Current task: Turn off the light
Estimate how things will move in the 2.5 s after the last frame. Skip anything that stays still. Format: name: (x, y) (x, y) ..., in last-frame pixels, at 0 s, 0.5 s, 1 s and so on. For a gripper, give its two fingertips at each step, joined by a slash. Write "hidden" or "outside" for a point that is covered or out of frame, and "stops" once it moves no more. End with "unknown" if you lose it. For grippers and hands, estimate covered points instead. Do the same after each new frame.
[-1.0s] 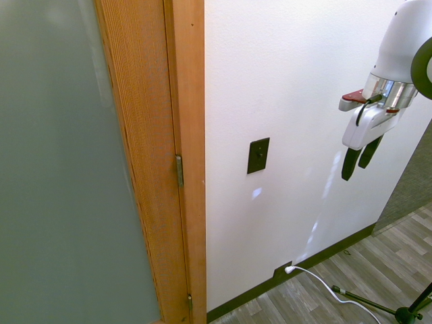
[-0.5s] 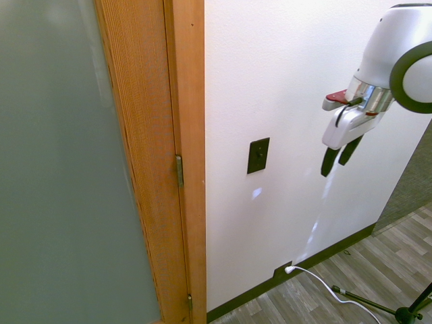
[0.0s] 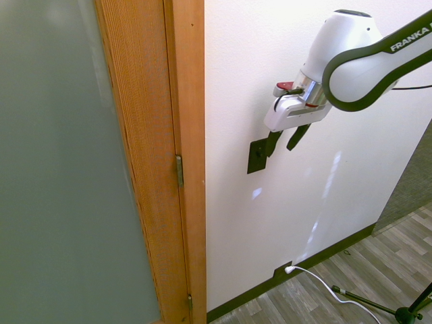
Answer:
robot gripper: (267, 157)/(289, 150) (249, 159)/(272, 155) (253, 159)/(271, 157) (256, 157)/(266, 156) (257, 158)/(261, 157) (257, 161)/(261, 161)

